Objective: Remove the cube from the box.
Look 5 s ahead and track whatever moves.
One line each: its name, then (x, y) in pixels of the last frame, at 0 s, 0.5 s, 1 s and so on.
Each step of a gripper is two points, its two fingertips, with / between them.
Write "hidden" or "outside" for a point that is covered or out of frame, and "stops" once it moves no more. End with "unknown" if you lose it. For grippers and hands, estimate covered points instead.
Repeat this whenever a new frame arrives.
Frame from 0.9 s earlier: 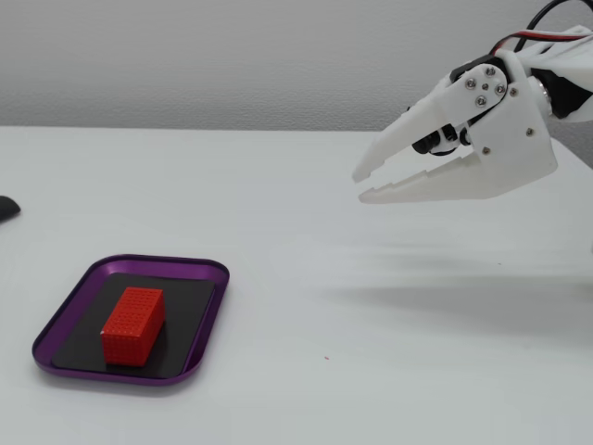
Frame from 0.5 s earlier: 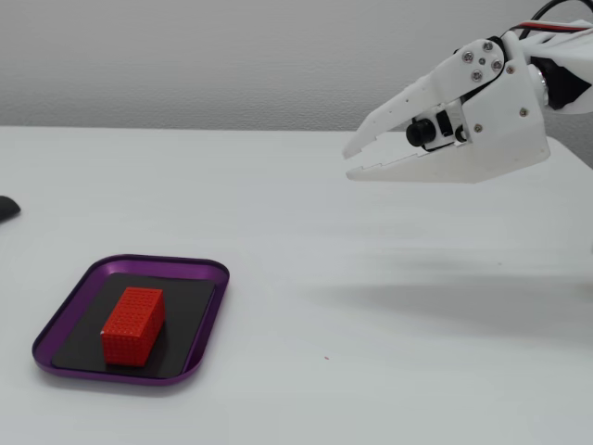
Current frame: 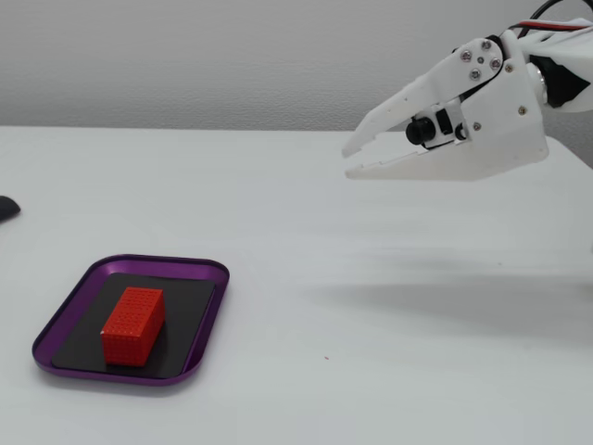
red block: (133, 325) (133, 325) (133, 325) (133, 325) (133, 325) (133, 325) (139, 326) (147, 326) (100, 191) (132, 77) (247, 154)
white robot gripper: (344, 155)/(347, 174) (308, 167)/(316, 184) (167, 155)/(236, 205) (98, 256)/(183, 298) (81, 279)/(169, 319) (65, 301)/(156, 340) (84, 312)/(161, 343) (113, 320)/(169, 341) (75, 179)/(122, 214) (106, 60)/(149, 108) (218, 142)/(265, 179)

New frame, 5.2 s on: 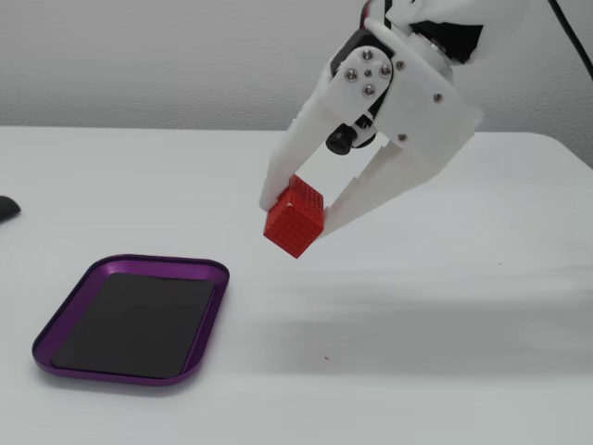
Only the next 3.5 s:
red block: (295, 216) (275, 248) (256, 279) (257, 310) (282, 332) stops
purple tray with black liner: (132, 319) (132, 319) (132, 319) (128, 319) (120, 318) stops
white robot gripper: (264, 208)/(316, 236) (267, 223)/(321, 255) (269, 239)/(326, 274) (264, 184)/(319, 233) (270, 45)/(312, 123) (341, 28)/(359, 125) (333, 152)/(360, 210) (355, 191)/(360, 210)

